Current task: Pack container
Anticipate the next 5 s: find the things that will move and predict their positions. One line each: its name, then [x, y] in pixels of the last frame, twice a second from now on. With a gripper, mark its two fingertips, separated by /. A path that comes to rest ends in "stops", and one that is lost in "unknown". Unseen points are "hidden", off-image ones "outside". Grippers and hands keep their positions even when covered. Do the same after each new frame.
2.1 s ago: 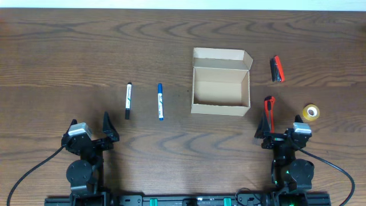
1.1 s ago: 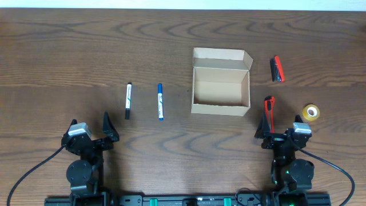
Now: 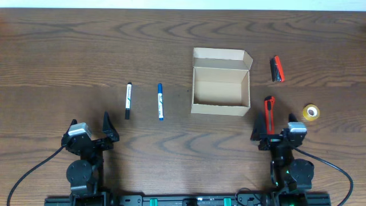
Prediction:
robot's right gripper: [260, 117]/[289, 117] [292, 108]/[329, 114] [300, 81]/[342, 77] [333, 68]/outside [321, 81]/[351, 90] [293, 90]/[321, 95] [288, 93]/[316, 96] [281, 106]/[310, 110] [298, 104]/[326, 110] [293, 104]/[320, 110] [290, 105]/[316, 111]

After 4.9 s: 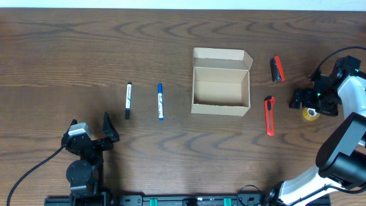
yellow tape roll: [311, 112] [311, 112] [312, 113] [312, 113] [310, 112] [310, 105] [312, 93] [287, 88] [256, 85] [225, 82] [217, 92]
robot's right gripper: [290, 105]/[316, 111] [286, 108]/[311, 114] [284, 110]/[309, 115] [288, 110]/[314, 115] [289, 108]/[314, 114] [301, 111]/[301, 111] [302, 99]/[302, 99] [278, 29]/[278, 29] [226, 60]/[226, 60] [216, 85]/[216, 85] [210, 96]/[210, 96]

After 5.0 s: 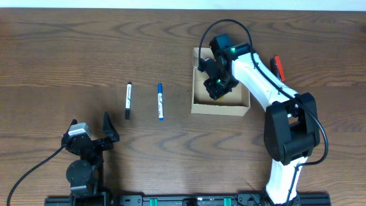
robot's right gripper: [210, 96]/[210, 96] [207, 101]/[215, 96] [211, 95]/[223, 87] [242, 39]/[273, 27] [309, 24]/[346, 23] [279, 48]/[306, 47] [266, 57]/[291, 55] [260, 67]/[284, 65] [262, 68]/[286, 68] [260, 70]/[285, 71] [272, 69]/[273, 70]

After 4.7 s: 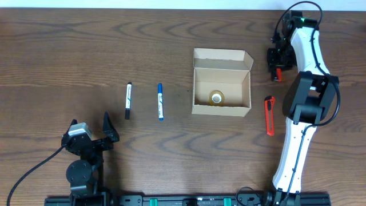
red and black stapler: [276, 69] [277, 62] [277, 57] hidden [239, 57] [229, 77] [221, 89] [220, 91] [220, 95] stops
robot's right gripper: [269, 70]/[274, 70] [272, 69]/[273, 69] [279, 36]/[279, 36] [267, 35]/[268, 35] [236, 64]/[237, 64] [221, 89]/[222, 88] [219, 91]/[220, 90] [216, 98]/[216, 98] [210, 102]/[223, 94] [234, 51]/[261, 39] [293, 52]/[334, 50]

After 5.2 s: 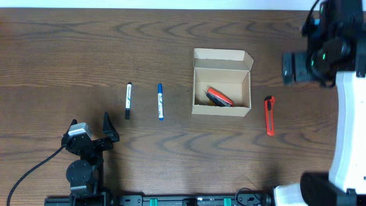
robot's right gripper: [291, 79]/[330, 77] [283, 99]/[317, 101] [270, 104]/[299, 106] [261, 107]/[287, 108] [259, 111]/[285, 112] [260, 107]/[287, 109] [259, 112]/[285, 114] [258, 117]/[284, 120] [257, 116]/[283, 119] [263, 116]/[274, 117] [269, 116]/[269, 116]

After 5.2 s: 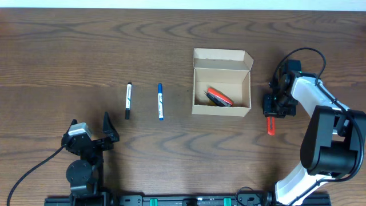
red utility knife: [271, 116] [278, 94] [255, 73] [225, 67] [226, 73] [226, 80] [223, 81] [220, 83] [220, 86] [220, 90] [219, 93]
robot's right gripper: [269, 115]/[269, 115] [278, 93]/[278, 93] [249, 47]/[249, 46] [224, 74]/[224, 74] [219, 77]/[220, 77] [225, 83]/[225, 82] [221, 84]/[221, 84] [219, 87]/[219, 87] [219, 89]/[219, 89] [218, 94]/[218, 94] [214, 102]/[220, 83]

